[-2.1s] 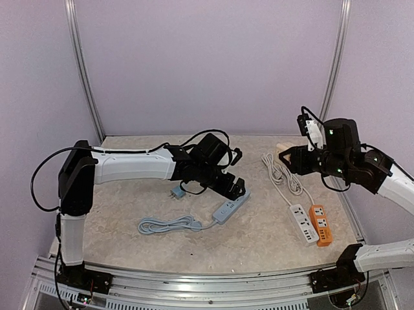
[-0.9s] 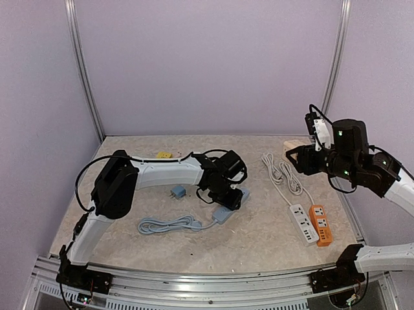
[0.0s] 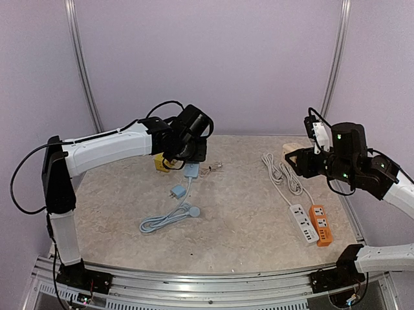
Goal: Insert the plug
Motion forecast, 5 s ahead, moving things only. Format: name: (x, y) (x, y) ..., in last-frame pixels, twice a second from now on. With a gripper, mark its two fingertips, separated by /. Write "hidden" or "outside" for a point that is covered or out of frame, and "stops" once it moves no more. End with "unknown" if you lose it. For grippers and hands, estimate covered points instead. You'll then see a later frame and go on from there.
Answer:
light blue power strip: (192, 161) (148, 169) (123, 181) (123, 186) (122, 188) (122, 188) hidden (122, 188) (125, 187) (130, 188) (133, 189)
bundled light blue cord: (169, 218) (141, 228) (128, 238) (127, 236) (126, 234) (126, 234) (126, 234) (129, 235) (141, 235) (163, 229) (179, 218)
beige cube plug adapter: (294, 154) (291, 155) (289, 156) (289, 155) (289, 155) (284, 158) (282, 159) (282, 158) stops
robot's left gripper: (190, 152)/(202, 153) (133, 173)/(143, 170) (116, 182)/(125, 178) (115, 189)/(126, 184) (109, 189)/(129, 179) (118, 208)/(139, 192) (123, 219)/(143, 202) (128, 225)/(148, 209) (137, 226)/(156, 209) (159, 218)/(177, 201) (176, 215)/(191, 202)
robot's right gripper: (288, 156)/(301, 153) (285, 157)/(298, 155) (283, 157)/(297, 155) (285, 156)/(298, 153) (284, 157)/(297, 154) (277, 160)/(290, 157) stops

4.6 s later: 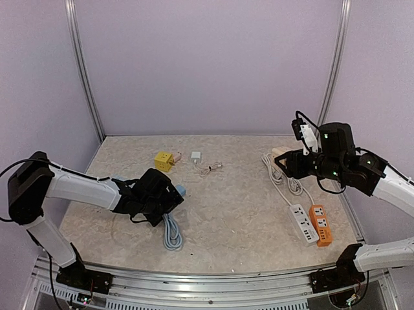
light blue power strip: (131, 188) (133, 189) (136, 190) (137, 191) (137, 191) (137, 191) (137, 191) (137, 191) (137, 192) (137, 202) (141, 209)
bundled light blue cord: (170, 226) (183, 215) (195, 203) (204, 195) (204, 195) (204, 194) (204, 194) (204, 194) (204, 194) (205, 194) (210, 195)
beige cube plug adapter: (283, 158) (286, 158) (290, 158) (292, 158) (290, 158) (289, 158) (289, 159) (287, 161) (286, 160) stops
small blue charger: (178, 192) hidden hidden hidden hidden (185, 181) stops
robot's left gripper: (164, 216)/(182, 199) (178, 215)/(193, 204) (205, 209)/(220, 197) (218, 203)/(235, 190) (175, 166)/(193, 149) (124, 157)/(141, 141) (123, 174)/(139, 160) (126, 179)/(143, 166) (145, 183)/(163, 170) (145, 193)/(164, 178) (152, 197)/(172, 183)
robot's right gripper: (277, 159)/(290, 156) (280, 159)/(293, 156) (283, 160)/(297, 157) (287, 159)/(300, 156) (284, 160)/(297, 157) (284, 160)/(296, 157) (284, 161)/(297, 158) (281, 163)/(294, 160) (281, 162)/(294, 159) stops

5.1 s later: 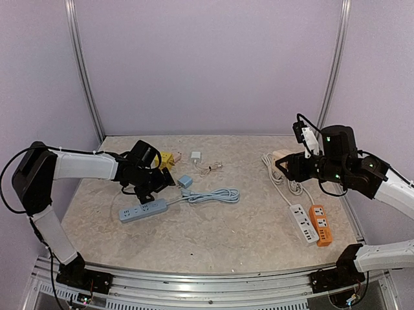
light blue power strip: (143, 211) (145, 210) (146, 209) (146, 209) (146, 209) (146, 209) (148, 209) (163, 211) stops
bundled light blue cord: (212, 196) (215, 199) (216, 200) (216, 200) (216, 200) (216, 200) (217, 198) (228, 191) stops
beige cube plug adapter: (283, 161) (283, 161) (282, 161) (285, 160) (289, 160) (293, 158) (294, 158) (294, 158) (294, 158) (288, 159) (285, 160)
robot's left gripper: (155, 199)/(175, 185) (175, 203)/(195, 189) (160, 187)/(184, 181) (174, 185)/(195, 196) (205, 185)/(219, 200) (210, 194)/(220, 205) (217, 200)/(220, 203) (230, 187)/(236, 190) (223, 181)/(241, 184) (174, 164)/(197, 172) (164, 195)/(180, 212)
robot's right gripper: (278, 162)/(291, 159) (277, 163)/(289, 160) (277, 163)/(290, 160) (277, 163)/(290, 160) (284, 161)/(296, 159) (287, 159)/(300, 157) (288, 160)/(301, 157) (288, 160)/(301, 157) (289, 160)/(302, 157) (283, 161)/(296, 158) (280, 162)/(293, 158)

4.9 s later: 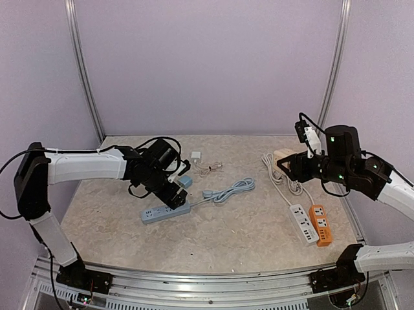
light blue power strip: (166, 212) (166, 212) (166, 213) (182, 224) (203, 234) (208, 234) stops
bundled light blue cord: (230, 191) (230, 191) (230, 191) (239, 192) (252, 194) (256, 194) stops
beige cube plug adapter: (285, 160) (286, 160) (286, 160) (283, 161) (278, 170) (270, 179) (247, 194) (226, 202) (219, 209) (217, 215) (217, 220)
robot's left gripper: (165, 188)/(183, 203) (165, 199)/(179, 214) (170, 206)/(179, 216) (182, 211)/(190, 220) (219, 225)/(226, 232) (212, 216)/(230, 232) (183, 197)/(205, 209) (167, 203)/(191, 209) (154, 203)/(179, 204) (144, 199)/(169, 197) (139, 198)/(165, 196)
robot's right gripper: (280, 162)/(292, 159) (281, 162)/(294, 158) (281, 162)/(293, 158) (279, 163)/(291, 159) (274, 170)/(286, 165) (268, 181)/(280, 175) (246, 196)/(257, 190) (222, 207)/(232, 199) (209, 213)/(220, 206) (211, 219)/(224, 212) (209, 224)/(223, 218)

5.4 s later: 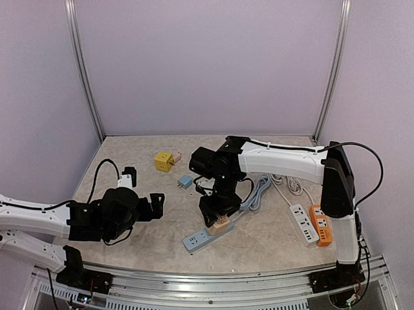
robot's left gripper: (138, 197)/(163, 196) (136, 196)/(161, 196) (136, 194)/(162, 194) (131, 196)/(156, 194) (125, 198)/(151, 195) (124, 199)/(150, 196) (123, 200)/(149, 197) (123, 201)/(149, 198) (126, 199)/(153, 195) (128, 198)/(155, 194) (130, 197)/(157, 194)
robot's right gripper: (209, 225)/(223, 219) (208, 227)/(223, 221) (208, 228)/(222, 222) (208, 229)/(222, 222) (208, 229)/(222, 222) (207, 229)/(221, 222) (207, 231)/(221, 224) (207, 231)/(220, 223) (207, 230)/(220, 222) (201, 229)/(218, 219) (199, 223)/(218, 210)

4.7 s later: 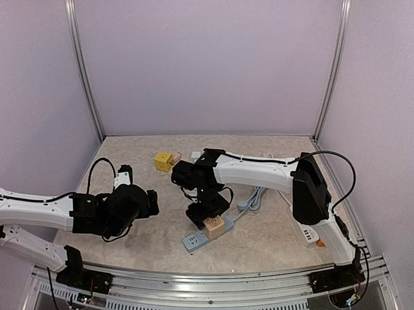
robot's left gripper: (129, 198)/(156, 194) (132, 195)/(160, 192) (135, 193)/(163, 190) (132, 193)/(160, 188) (124, 188)/(150, 179) (115, 167)/(138, 155) (122, 141)/(143, 129) (134, 131)/(154, 123) (148, 143)/(167, 140) (155, 156)/(174, 156) (153, 159)/(170, 161)
robot's right gripper: (200, 227)/(218, 215) (197, 214)/(217, 201) (209, 206)/(231, 193) (212, 214)/(234, 200) (211, 219)/(232, 204) (210, 191)/(233, 177) (232, 181)/(259, 167) (240, 186)/(266, 173) (237, 187)/(262, 174) stops

